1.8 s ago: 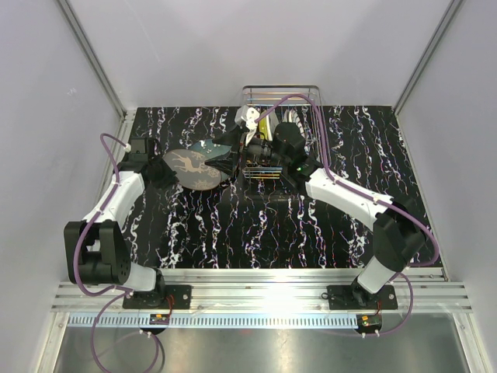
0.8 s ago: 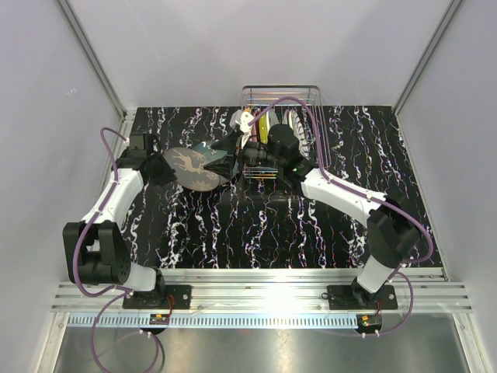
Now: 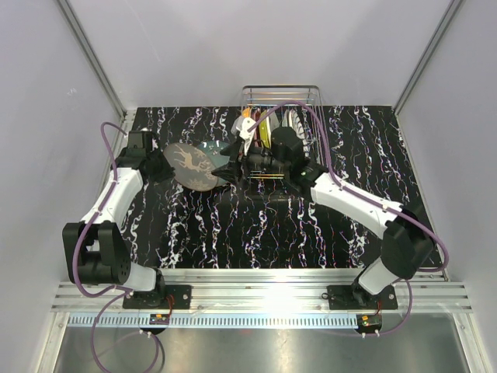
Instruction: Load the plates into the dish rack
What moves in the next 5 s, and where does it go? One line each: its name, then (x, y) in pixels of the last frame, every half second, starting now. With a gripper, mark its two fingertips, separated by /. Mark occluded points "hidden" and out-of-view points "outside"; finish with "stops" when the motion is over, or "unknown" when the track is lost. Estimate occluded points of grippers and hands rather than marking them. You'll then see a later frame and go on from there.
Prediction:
grey plate with deer pattern: (190, 167) (188, 166) (188, 164) (189, 163) (187, 162) (189, 154) (204, 134) (258, 101) (285, 115) (309, 127) (310, 133)
robot's left gripper: (171, 174)/(173, 173) (170, 170)/(171, 169) (170, 170)/(171, 169) (172, 170)/(172, 169) (166, 168)/(173, 163) (143, 168)/(164, 152) (137, 167)/(159, 151) (138, 167)/(159, 151) stops
robot's right gripper: (212, 172)/(220, 154) (209, 206)/(217, 183) (184, 190)/(193, 167) (184, 187)/(187, 178) (185, 178)/(186, 177) (193, 178)/(193, 178) (204, 144)/(205, 144) (309, 96)/(310, 96) (311, 111)/(311, 111) (308, 119)/(309, 119) (307, 127)/(308, 127)

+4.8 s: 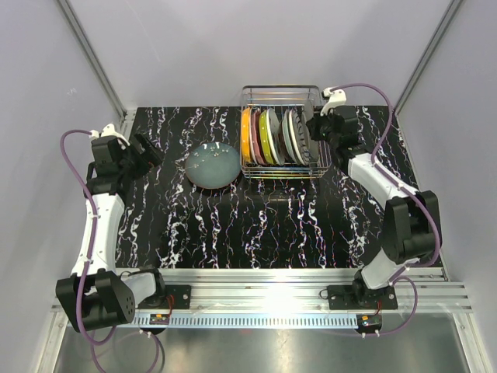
teal plate with white blossoms: (213, 165) (213, 165) (213, 165) (213, 165) (213, 165) (214, 164) (209, 164) (197, 167) (198, 164) (202, 164) (205, 173)
robot's left gripper: (141, 168)/(163, 153) (141, 169)/(163, 154) (150, 176)/(170, 162) (171, 186)/(188, 171) (188, 184)/(199, 171) (198, 177)/(198, 176) (192, 170)/(192, 170) (178, 171)/(178, 171) (180, 170)/(181, 170) (183, 165)/(184, 165) (181, 164)/(189, 157)
robot's right gripper: (308, 123)/(308, 123) (299, 125)/(311, 123) (307, 115)/(323, 111) (303, 154)/(314, 151) (305, 155)/(312, 153) (306, 155)/(312, 153) (291, 163)/(301, 158) (221, 200)/(232, 180) (197, 198)/(206, 178) (202, 182)/(203, 179) (203, 186)/(203, 185)

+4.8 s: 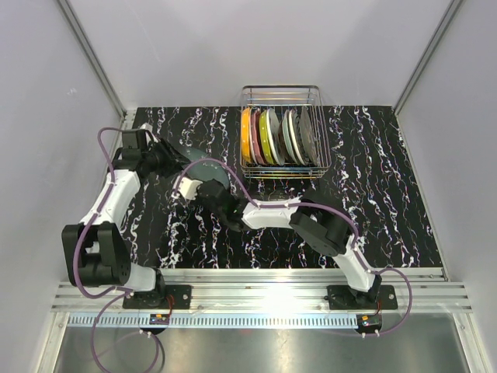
teal plate with white blossoms: (203, 169) (206, 178) (210, 167) (257, 128) (320, 104) (324, 118) (323, 121) (322, 125) (320, 127) (318, 128) (317, 130)
robot's left gripper: (183, 166)/(189, 160) (168, 160)/(186, 146) (156, 156)/(175, 142) stops
robot's right gripper: (202, 184)/(203, 182) (205, 194)/(205, 193) (212, 190)/(212, 189) (266, 131)/(267, 130) (333, 104)/(334, 104) (320, 118)/(320, 117) (317, 124)/(318, 124) (319, 119)/(319, 119) (317, 121)/(318, 121) (313, 123)/(317, 122) (306, 121)/(323, 118)

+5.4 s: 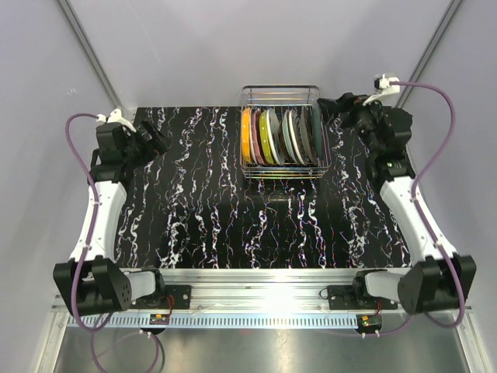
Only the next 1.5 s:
robot's left gripper: (149, 153)/(170, 140) (155, 144)/(182, 138) (147, 164)/(177, 160) (140, 166)/(172, 161)
robot's right gripper: (320, 99)/(344, 96) (350, 132)/(374, 145) (357, 153)/(381, 167) (341, 161)/(363, 174)

